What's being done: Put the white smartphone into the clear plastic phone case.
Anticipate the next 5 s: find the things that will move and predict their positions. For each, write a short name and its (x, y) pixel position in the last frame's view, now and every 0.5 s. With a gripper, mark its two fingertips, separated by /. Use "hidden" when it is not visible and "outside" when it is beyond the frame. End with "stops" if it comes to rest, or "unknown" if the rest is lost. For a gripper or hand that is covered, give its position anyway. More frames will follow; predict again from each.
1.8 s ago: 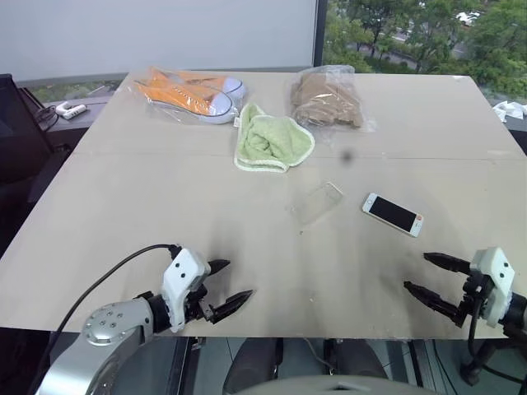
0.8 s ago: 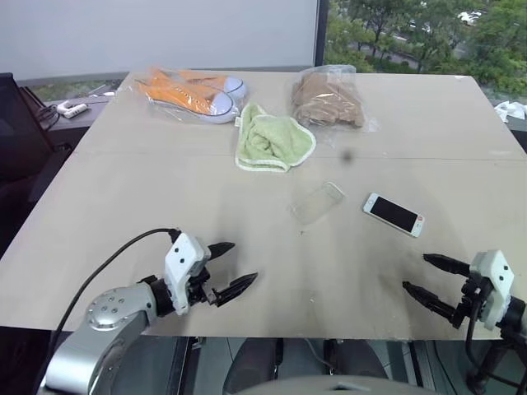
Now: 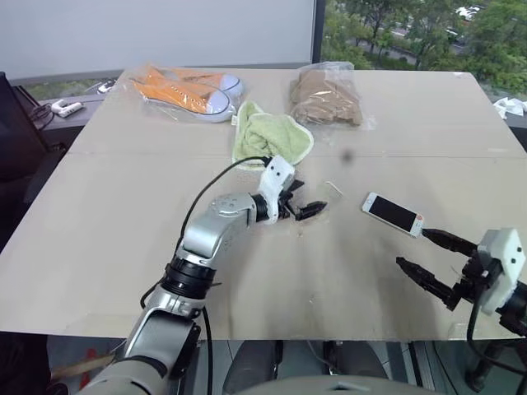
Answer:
clear plastic phone case: (317, 203) (317, 203) (316, 203) (316, 203) (314, 215) (313, 216) (324, 226) (319, 237) (317, 237) (315, 238) (312, 237)
left gripper: (305, 183)/(327, 203) (304, 197)/(328, 218) (304, 199)/(323, 215) (304, 200)/(319, 211) (295, 203)/(307, 215) (291, 204)/(297, 211) (309, 216)/(311, 220) (306, 220)/(307, 224) (276, 216)/(278, 233) (247, 213)/(249, 243) (228, 214)/(230, 254)
right gripper: (422, 231)/(396, 259) (423, 237)/(397, 265) (424, 236)/(397, 264) (424, 235)/(398, 263) (421, 236)/(395, 264) (420, 237)/(393, 264) (420, 237)/(393, 263) (407, 248)/(387, 283) (411, 233)/(392, 264) (415, 218)/(397, 245) (412, 206)/(395, 230)

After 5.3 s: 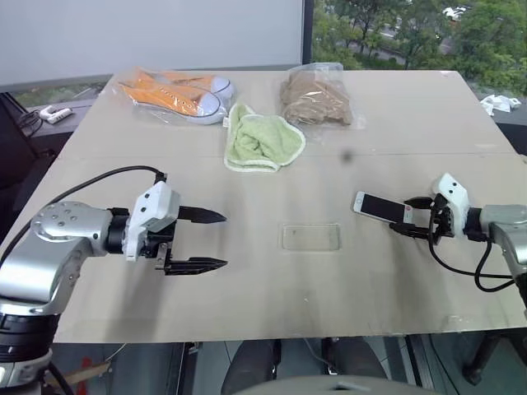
white smartphone: (383, 209) (377, 208) (372, 209) (356, 216) (335, 227) (329, 223) (325, 203) (389, 198) (377, 202) (362, 197) (373, 201)
left gripper: (226, 219)/(228, 263) (233, 204)/(236, 249) (238, 190)/(244, 235) (241, 195)/(248, 238) (249, 198)/(257, 238) (256, 196)/(266, 235) (259, 188)/(273, 222) (255, 188)/(268, 223) (255, 188)/(268, 223) (257, 186)/(270, 221) (254, 189)/(269, 223)
right gripper: (403, 202)/(389, 225) (394, 200)/(385, 225) (388, 203)/(381, 226) (371, 206)/(368, 233) (348, 212)/(350, 243) (342, 208)/(345, 239) (340, 190)/(337, 221) (401, 196)/(384, 214) (425, 142)/(390, 159) (373, 156)/(379, 190) (360, 144)/(353, 178)

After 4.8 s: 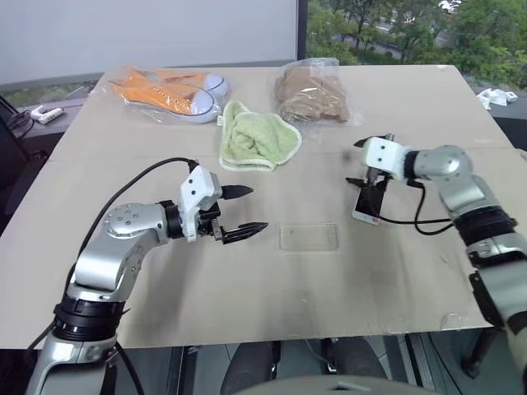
clear plastic phone case: (308, 237) (315, 237) (319, 239) (313, 237) stops
white smartphone: (370, 200) (378, 202) (390, 223) (383, 221) (381, 220) (376, 219) (376, 219) (374, 221) (360, 225) (347, 229) (337, 233)
left gripper: (254, 190)/(268, 224) (254, 188)/(270, 222) (259, 186)/(273, 222) (262, 188)/(275, 225) (265, 188)/(277, 225) (266, 187)/(277, 224) (266, 186)/(277, 223) (269, 187)/(280, 224) (280, 187)/(290, 223) (291, 186)/(300, 222) (310, 192)/(316, 226)
right gripper: (353, 145)/(346, 179) (371, 142)/(363, 177) (407, 197)/(409, 231) (418, 193)/(394, 212) (393, 215)/(373, 230) (387, 216)/(366, 226) (383, 223)/(360, 234) (383, 223)/(362, 234) (369, 220)/(359, 238) (354, 216)/(355, 243) (343, 216)/(350, 247)

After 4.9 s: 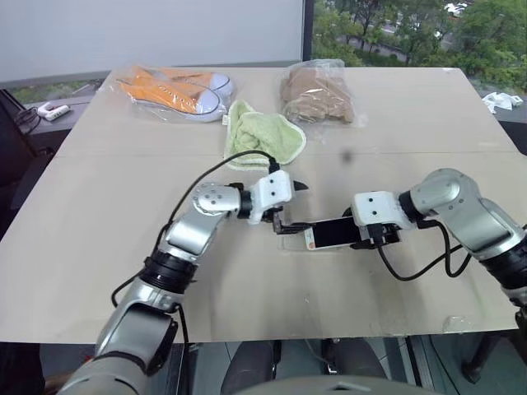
clear plastic phone case: (312, 237) (313, 238) (314, 239) (315, 239) (315, 239) (315, 239) (315, 239) (310, 241) (318, 240) (321, 241) (329, 243)
white smartphone: (337, 232) (337, 235) (338, 238) (338, 239) (338, 239) (338, 239) (340, 239) (334, 239) (341, 239) stops
left gripper: (309, 188)/(315, 225) (316, 208)/(321, 230) (324, 229)/(326, 236) (323, 233)/(325, 237) (320, 233)/(321, 236) (316, 232)/(318, 236) (316, 230)/(318, 233) (276, 204)/(278, 207) (282, 239)/(284, 242) (289, 239)/(291, 242) (296, 241)/(297, 244)
right gripper: (343, 215)/(350, 246) (344, 219)/(350, 249) (346, 222)/(349, 253) (347, 221)/(350, 254) (349, 219)/(351, 253) (350, 216)/(351, 252) (376, 219)/(374, 235) (377, 231)/(377, 235) (375, 231)/(375, 235) (376, 235)/(376, 239) (373, 237)/(373, 241)

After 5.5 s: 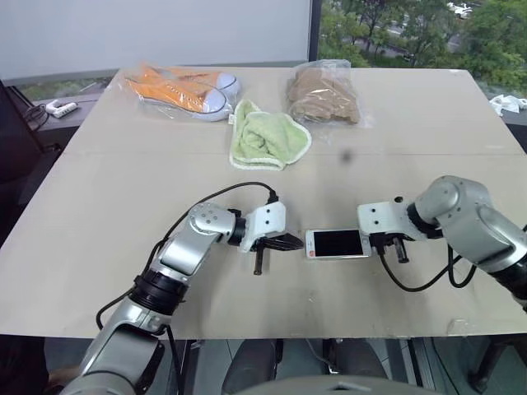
left gripper: (302, 243)/(304, 246) (316, 236)/(318, 240) (325, 244)/(327, 247) (323, 246)/(324, 250) (320, 248)/(321, 251) (317, 249)/(319, 253) (317, 249)/(319, 253) (320, 249)/(321, 252) (322, 248)/(324, 251) stops
right gripper: (370, 239)/(370, 243) (373, 217)/(373, 220) (357, 222)/(355, 225) (349, 235)/(348, 238) (351, 239)/(350, 242) (353, 244)/(352, 247) (356, 246)/(355, 249) (357, 247)/(356, 250) (361, 250)/(360, 253) stops

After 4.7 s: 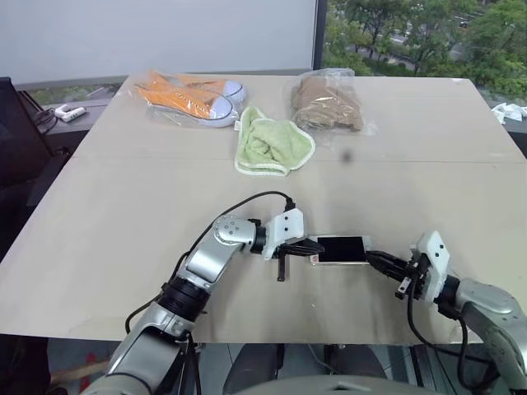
left gripper: (324, 248)/(325, 251) (324, 249)/(326, 252) (322, 249)/(323, 253) (321, 249)/(323, 253) (323, 247)/(325, 250) (322, 243)/(323, 246) (321, 242)/(323, 245) (321, 242)/(322, 245) (319, 243)/(321, 246) (315, 245)/(317, 248) (313, 246)/(315, 249)
right gripper: (366, 253)/(365, 256) (361, 253)/(360, 256) (358, 257)/(357, 260) (356, 258)/(355, 261) (364, 249)/(363, 253) (373, 237)/(372, 241) (367, 237)/(366, 240) (364, 239)/(363, 242) (361, 240)/(360, 243) (357, 243)/(356, 247) (353, 244)/(352, 248)

